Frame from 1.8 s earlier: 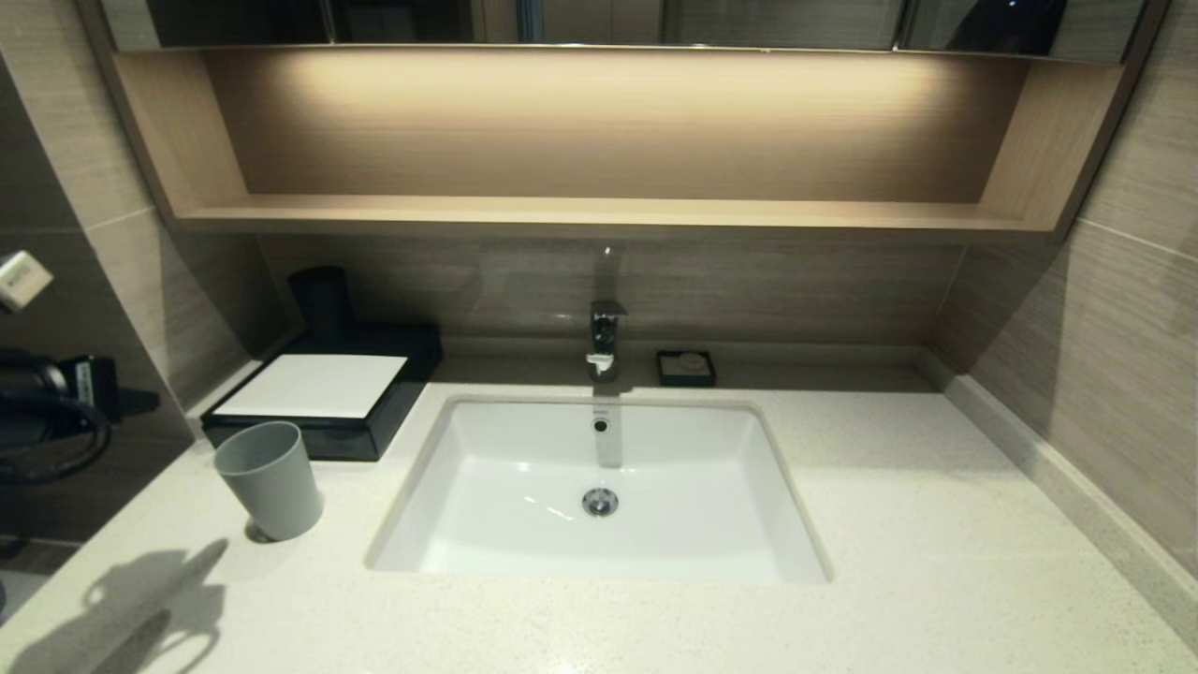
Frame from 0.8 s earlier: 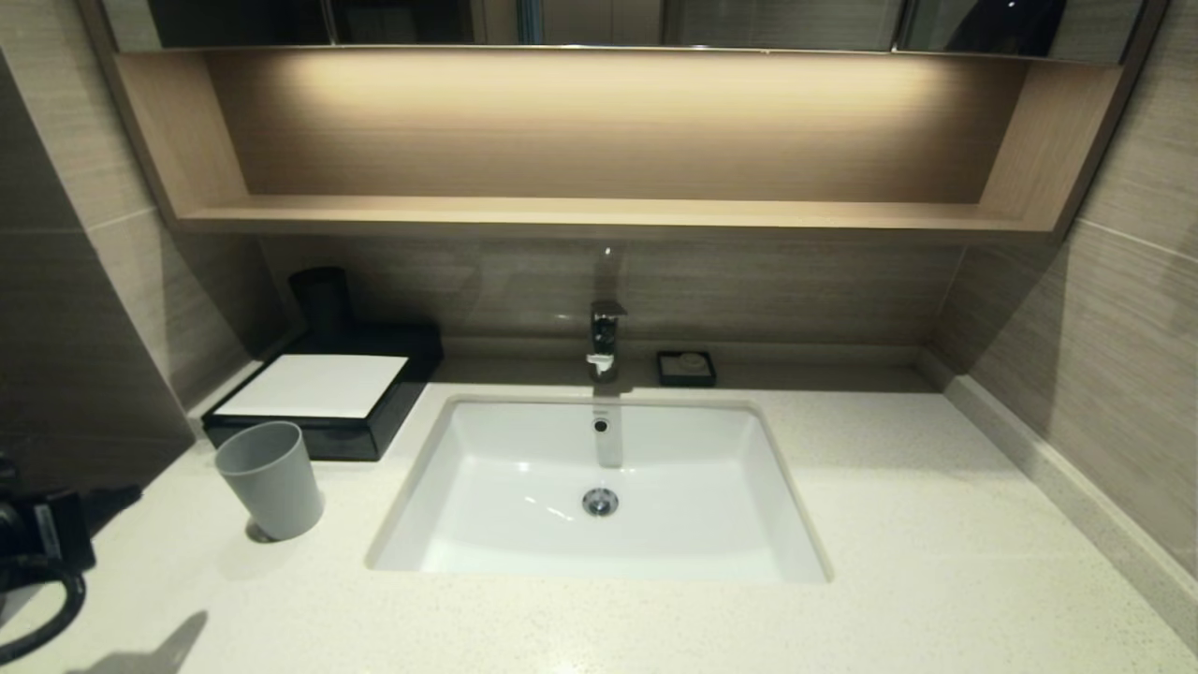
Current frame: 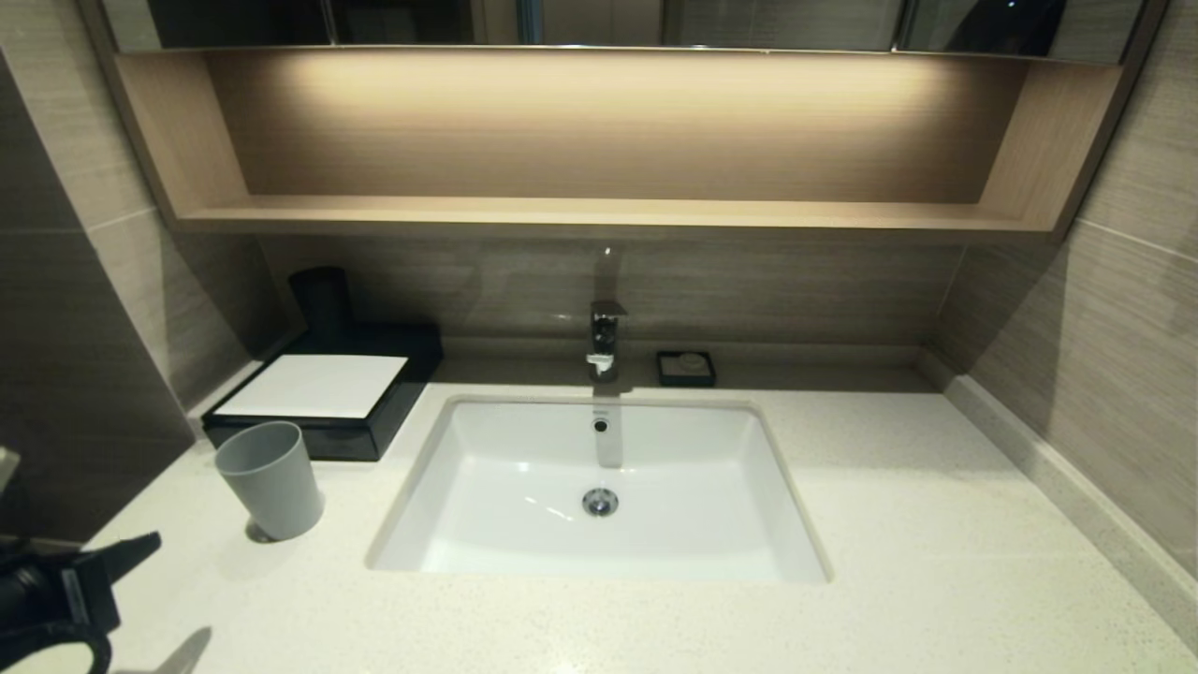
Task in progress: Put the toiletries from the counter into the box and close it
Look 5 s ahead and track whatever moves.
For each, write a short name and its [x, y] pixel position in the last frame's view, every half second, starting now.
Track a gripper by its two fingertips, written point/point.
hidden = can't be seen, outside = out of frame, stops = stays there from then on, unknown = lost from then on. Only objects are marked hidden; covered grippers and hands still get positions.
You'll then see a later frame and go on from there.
robot's left gripper: [151, 544]/[154, 544] [158, 573]/[161, 573] [151, 554]/[154, 554] [151, 578]/[154, 578] [160, 601]/[162, 600] [176, 577]/[179, 577] [182, 571]/[225, 572] [178, 574]/[256, 577] [190, 547]/[279, 554] [206, 540]/[296, 548] [215, 536]/[305, 546]

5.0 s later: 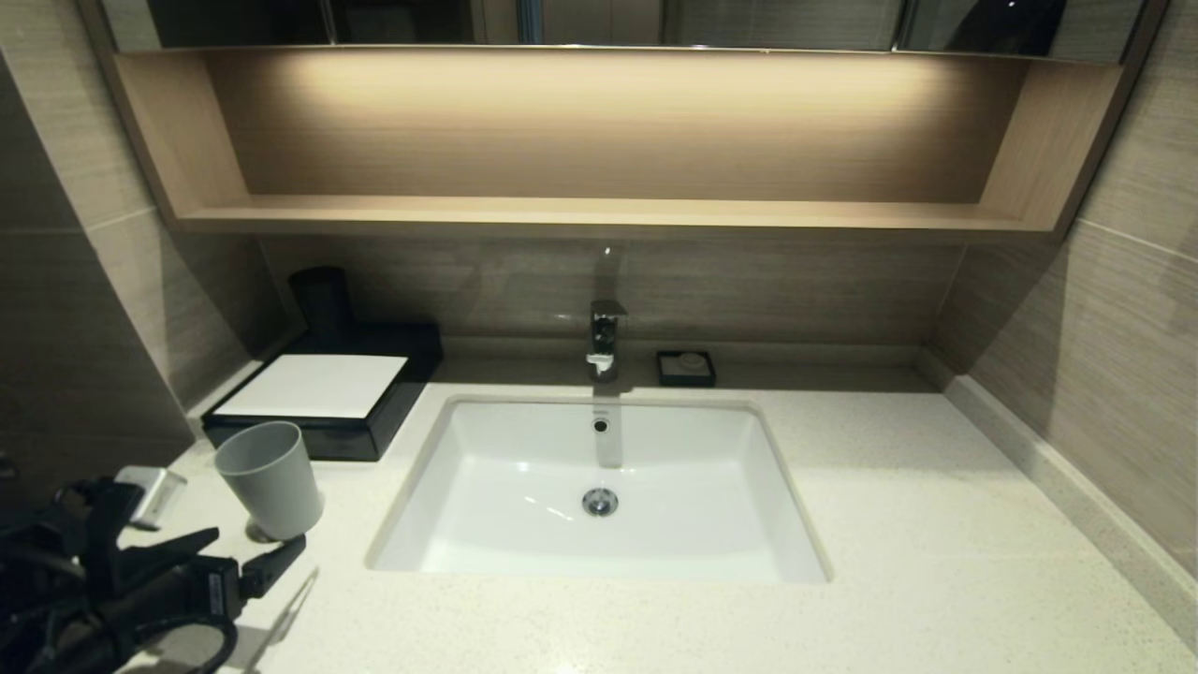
robot's left gripper: [215, 536]/[305, 546] [218, 531]/[307, 540] [233, 539]/[319, 545] [232, 546]/[320, 550] [230, 542]/[318, 546] [229, 528]/[317, 532] [234, 517]/[321, 520] [241, 510]/[326, 513] [242, 505]/[327, 508] [244, 502]/[329, 504] [247, 497]/[331, 499]

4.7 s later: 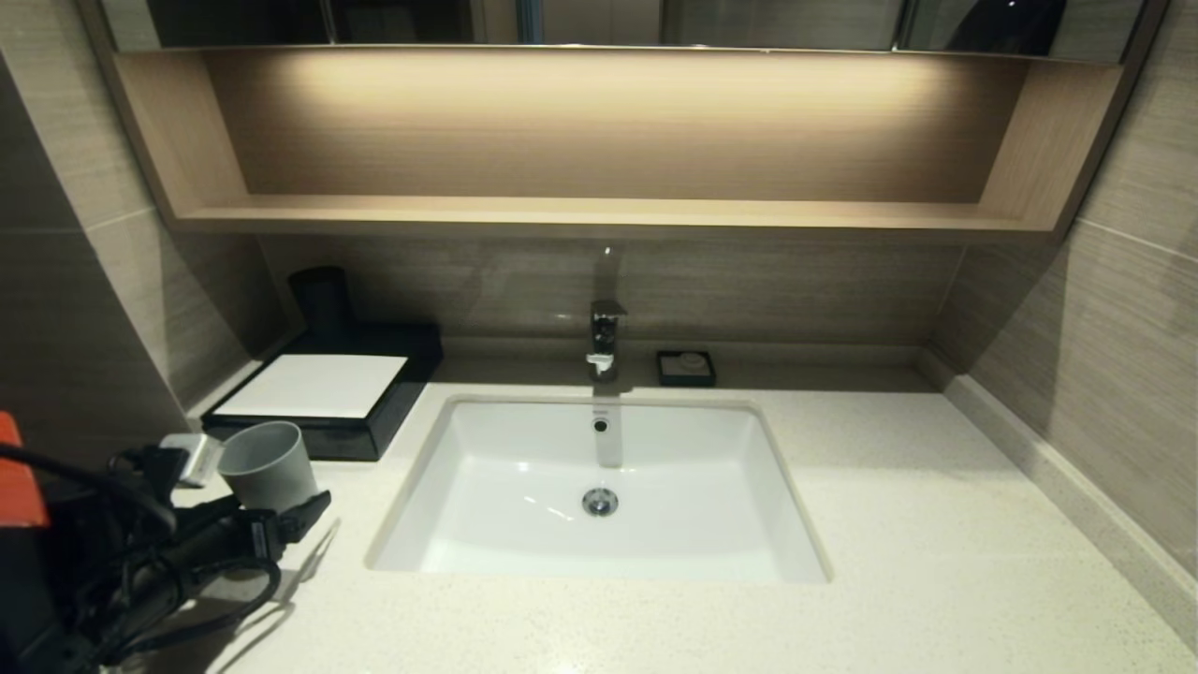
gray cup: [271, 479] [271, 479] [271, 479] [271, 479] [271, 479] [272, 479] [273, 479] [272, 478] [263, 470] [244, 451] [234, 389]
robot's left gripper: [246, 499]/[329, 501] [248, 493]/[331, 494] [252, 488]/[334, 488] [255, 486]/[336, 485] [255, 486]/[336, 486] [255, 487]/[336, 486] [268, 487]/[324, 487] [271, 488]/[322, 487] [259, 478]/[311, 476] [242, 459]/[297, 456] [230, 402]/[286, 399]

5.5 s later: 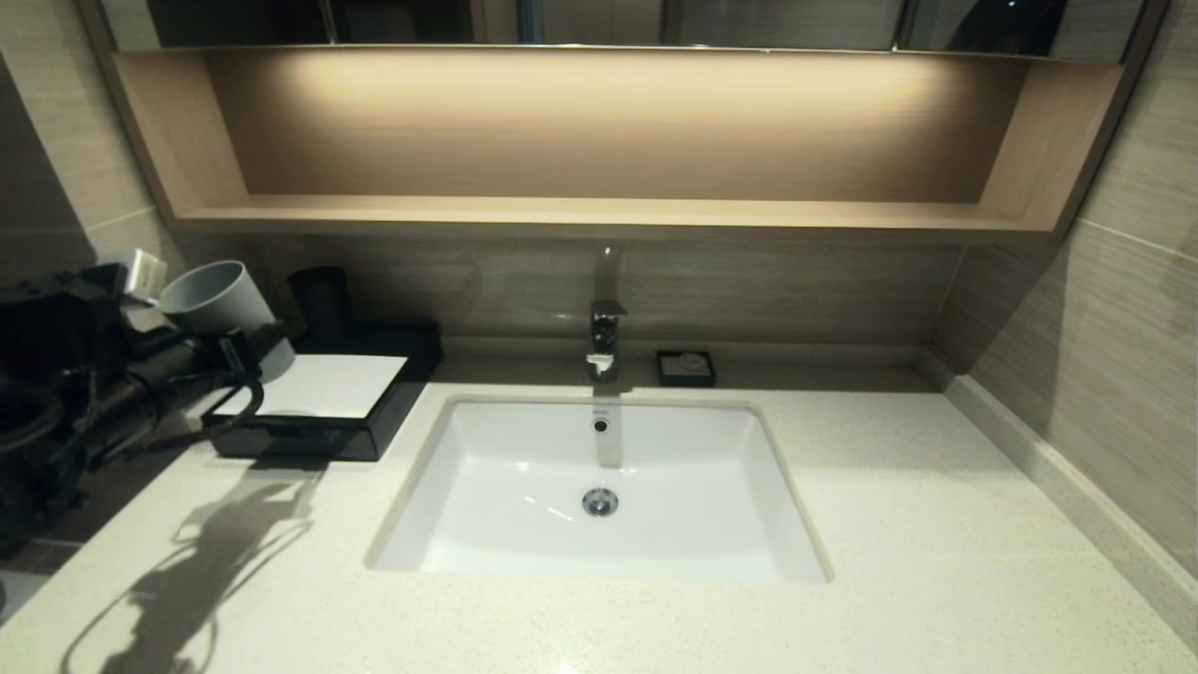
gray cup: [227, 324] [281, 313] [305, 318] [311, 317] [316, 317] [324, 321] [329, 323] [331, 324] stops
robot's left gripper: [229, 338]/[283, 331] [280, 324]/[328, 317] [299, 328]/[345, 322] [307, 328]/[352, 322] [309, 325]/[354, 321] [317, 331]/[362, 327] [318, 331]/[363, 326] [324, 336]/[367, 331] stops

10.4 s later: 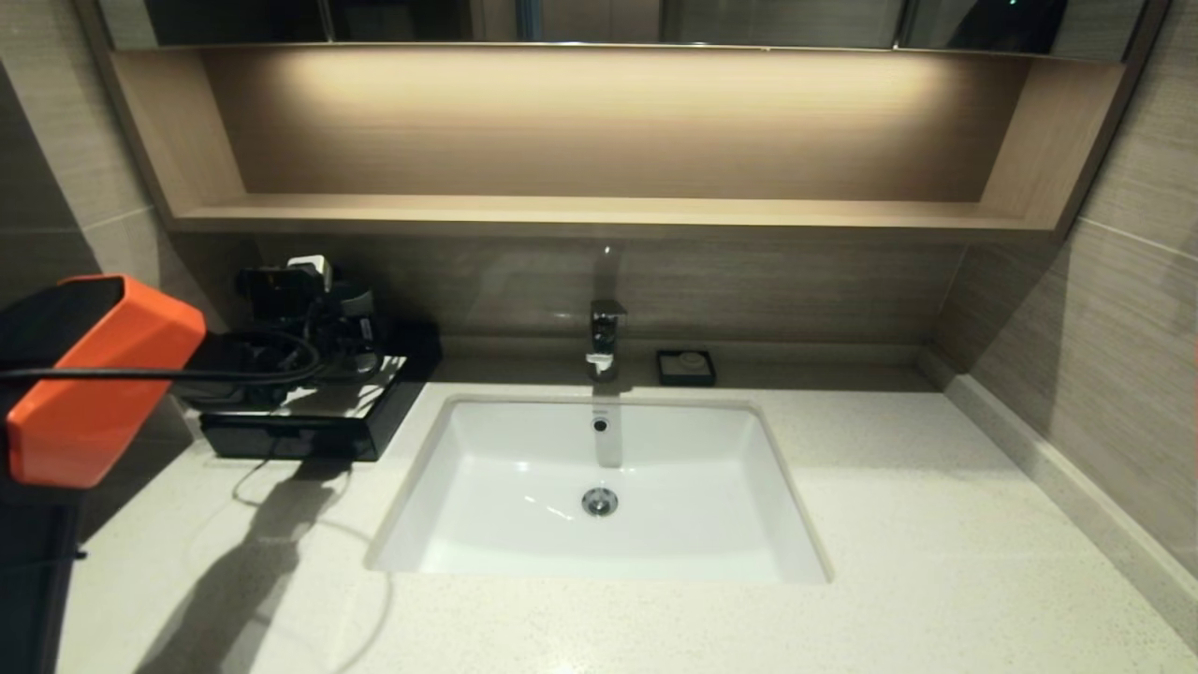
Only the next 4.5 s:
robot's left gripper: [324, 329]/[388, 322] [309, 330]/[380, 322] [288, 344]/[366, 334] [295, 360]/[351, 351] [334, 350]/[336, 350] [340, 345]/[342, 344] [347, 350]/[349, 350] stops

